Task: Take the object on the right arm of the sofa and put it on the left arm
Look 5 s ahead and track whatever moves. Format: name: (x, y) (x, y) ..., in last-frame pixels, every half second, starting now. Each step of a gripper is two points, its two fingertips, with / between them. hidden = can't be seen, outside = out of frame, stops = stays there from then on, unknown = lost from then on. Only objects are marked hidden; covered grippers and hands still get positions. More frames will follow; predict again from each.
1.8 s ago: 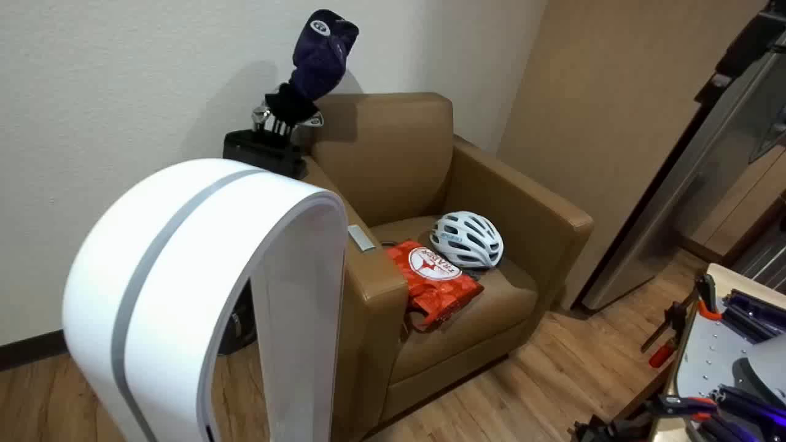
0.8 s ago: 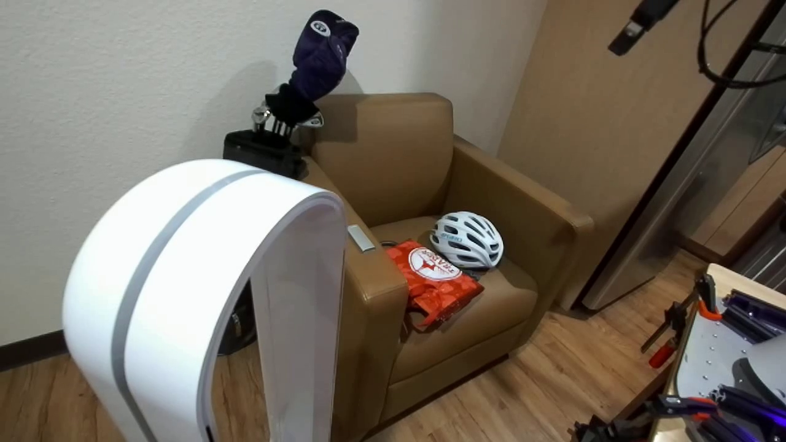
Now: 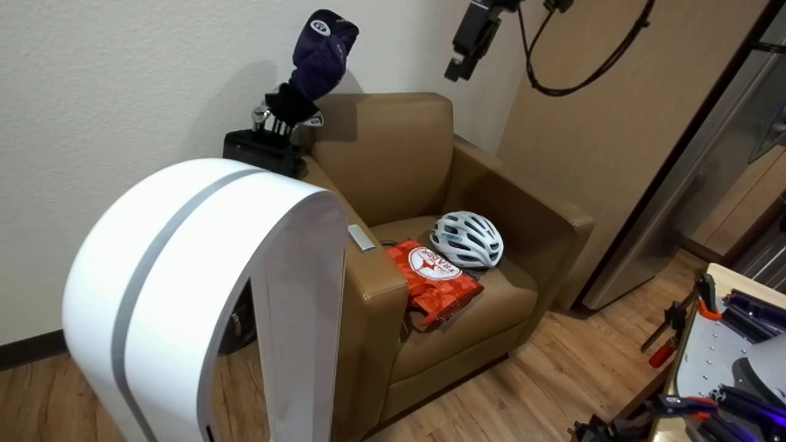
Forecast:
gripper: (464, 78)/(452, 78) (414, 110)/(396, 113) (394, 128)/(375, 132) (370, 185)/(343, 189) (366, 210)/(335, 213) (371, 222)/(338, 226) (379, 237)/(346, 243) (379, 244)/(359, 249) (383, 241)/(357, 248) (379, 236)/(349, 247) (371, 238)/(353, 247)

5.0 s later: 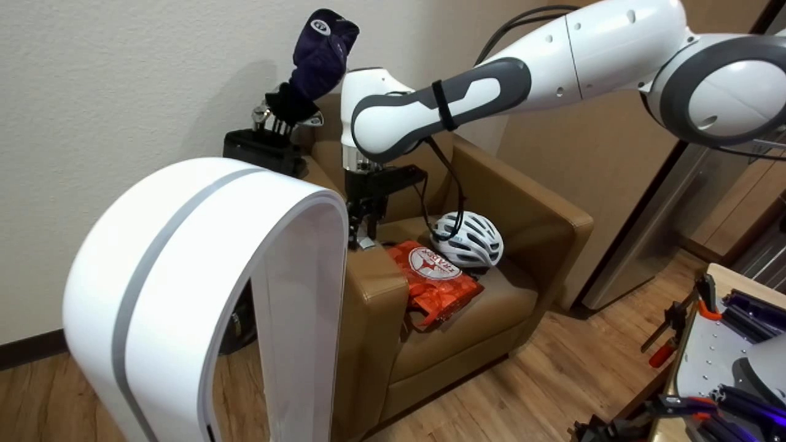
small gray rectangular block: (361, 237) (359, 208) (357, 179) (377, 162) (411, 154) (446, 147) (476, 145) (506, 146) (528, 153) (533, 167) (533, 179)
gripper: (371, 238)/(353, 247) (368, 238)/(359, 244) (362, 194)/(352, 198) (372, 170)/(362, 172) (389, 157)/(378, 158) (455, 152)/(446, 153) (510, 149)/(502, 150) (517, 151)/(509, 152) (540, 158)/(532, 159) (544, 170)/(537, 171) (543, 183)/(536, 185)

